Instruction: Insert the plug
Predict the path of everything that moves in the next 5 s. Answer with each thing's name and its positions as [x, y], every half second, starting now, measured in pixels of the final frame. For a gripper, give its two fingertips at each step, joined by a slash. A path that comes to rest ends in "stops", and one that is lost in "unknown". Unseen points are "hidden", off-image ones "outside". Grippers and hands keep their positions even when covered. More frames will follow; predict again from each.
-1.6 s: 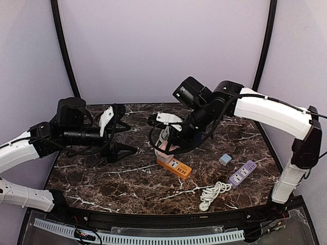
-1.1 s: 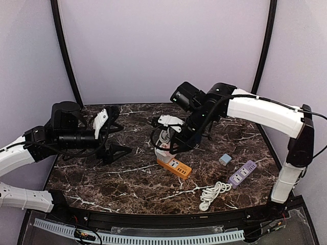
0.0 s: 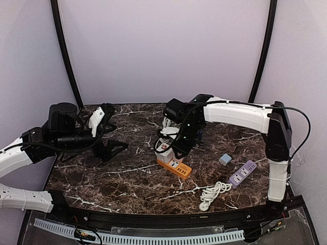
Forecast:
small pink plug: [177, 157] [176, 157] [175, 158] [175, 158] [175, 158] [175, 158] [175, 158] [175, 158] [166, 156] [160, 155] [155, 154]
orange power strip: [174, 167] [174, 167] [174, 167] [174, 167] [174, 167] [174, 167] [174, 167] [174, 167] [166, 165] [159, 163] [155, 163]
white cube adapter: [164, 153] [164, 153] [164, 153] [164, 153] [164, 153] [164, 153] [164, 153] [164, 153] [155, 151] [149, 149] [145, 148]
robot's left gripper: [117, 128]/[128, 146] [110, 127]/[123, 145] [108, 128]/[121, 144] [109, 129]/[122, 145] [108, 129]/[122, 145] [108, 129]/[122, 145] [109, 129]/[123, 145] [111, 131]/[125, 148] [110, 128]/[124, 145] [105, 124]/[120, 142] [101, 123]/[116, 141]
robot's right gripper: [178, 157]/[181, 154] [175, 157]/[178, 153] [175, 159]/[178, 156] [176, 160]/[178, 156] [175, 160]/[178, 156] [176, 160]/[179, 156] [175, 161]/[178, 157] [174, 161]/[177, 158] [165, 160]/[168, 156] [154, 157]/[157, 153] [153, 157]/[158, 152]

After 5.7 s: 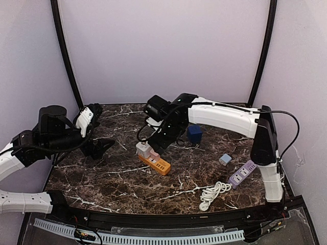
purple power strip: [243, 174] [243, 174] [243, 174] [243, 174] [243, 173] [242, 165] [234, 152] [216, 152] [205, 156] [194, 161] [189, 162]
robot's left gripper: [99, 124]/[114, 141] [101, 125]/[116, 142] [107, 126]/[122, 143] [103, 124]/[118, 141] [101, 124]/[116, 140] [102, 125]/[117, 140] [103, 125]/[118, 140] stops
robot's right gripper: [156, 151]/[172, 137] [194, 139]/[215, 138] [228, 158]/[247, 167] [237, 167]/[250, 177] [239, 170]/[247, 176] [239, 159]/[248, 165] [231, 145]/[241, 149] [206, 151]/[217, 152] [189, 163]/[199, 163] [185, 164]/[195, 162] [180, 162]/[197, 160]

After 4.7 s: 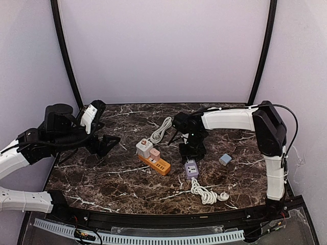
blue cube adapter: hidden hidden [194, 134] hidden hidden hidden hidden hidden [195, 131] [191, 124] [181, 122]
robot's left gripper: [104, 125]/[120, 139] [105, 124]/[120, 139] [105, 124]/[120, 139] [99, 124]/[115, 139] [91, 123]/[107, 138] [92, 124]/[108, 139] [95, 125]/[111, 141] [93, 125]/[109, 142] [92, 125]/[108, 140] [99, 124]/[114, 140] [115, 120]/[124, 142]
robot's right gripper: [184, 163]/[194, 162] [179, 160]/[196, 157] [182, 138]/[203, 137] [187, 141]/[206, 139] [189, 136]/[205, 136] [188, 137]/[203, 137] [189, 137]/[203, 137] [188, 136]/[202, 136] [190, 134]/[201, 134] [188, 123]/[198, 122] [180, 128]/[186, 122]

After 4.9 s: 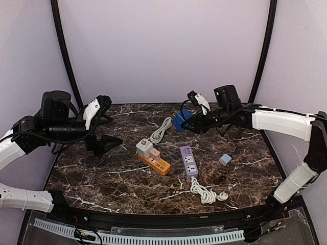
blue cube adapter: [183, 120] [173, 128] [170, 133] [171, 131] [170, 130] [167, 131] [165, 134] [164, 137] stops
robot's left gripper: [112, 120]/[122, 141] [126, 119]/[130, 144] [144, 120]/[145, 142] [154, 116]/[156, 137] [157, 115]/[161, 132] [158, 119]/[156, 137] [158, 117]/[155, 134] [157, 116]/[155, 134] [158, 124]/[156, 142] [160, 128]/[158, 142] [162, 130]/[161, 140]
robot's right gripper: [182, 126]/[189, 120] [173, 135]/[177, 127] [171, 143]/[173, 133] [173, 139]/[175, 128] [172, 138]/[175, 127] [168, 141]/[170, 129] [168, 142]/[169, 129] [168, 147]/[168, 133] [167, 147]/[167, 133] [167, 147]/[168, 133] [167, 149]/[169, 129]

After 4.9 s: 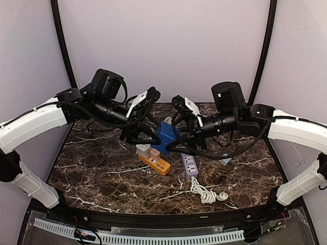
blue cube adapter: [166, 138] [170, 131] [174, 118] [175, 110] [178, 109] [179, 108] [179, 108] [179, 109] [180, 114] [184, 117] [193, 122]
robot's left gripper: [161, 130]/[160, 141] [164, 125]/[164, 134] [168, 114]/[167, 122] [170, 105]/[167, 112] [174, 106]/[171, 111] [173, 105]/[170, 110] [174, 103]/[171, 109] [174, 104]/[171, 109] [169, 107]/[170, 114] [159, 111]/[165, 117] [150, 119]/[161, 119]
robot's right gripper: [167, 149]/[168, 130] [179, 138]/[183, 116] [182, 119]/[188, 106] [182, 117]/[185, 105] [177, 115]/[179, 106] [180, 110]/[182, 103] [180, 110]/[182, 102] [180, 109]/[182, 103] [180, 115]/[185, 110] [182, 113]/[191, 113] [190, 119]/[200, 123]

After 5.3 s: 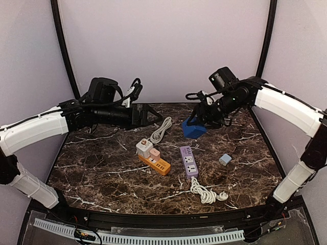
blue cube adapter: [194, 128] [195, 133] [194, 141] [194, 147] [194, 151] [193, 152] [192, 152] stops
robot's left gripper: [147, 122]/[161, 118] [136, 131]/[154, 126] [131, 133]/[149, 128] [129, 133]/[147, 128] [129, 134]/[147, 129] [129, 135]/[147, 129] [129, 135]/[147, 129] [129, 135]/[147, 129] [129, 135]/[147, 129] [129, 136]/[147, 130] [131, 136]/[149, 131]
robot's right gripper: [189, 124]/[200, 127] [189, 128]/[200, 131] [189, 136]/[200, 138] [188, 144]/[199, 145] [188, 148]/[199, 148] [186, 150]/[197, 150] stops

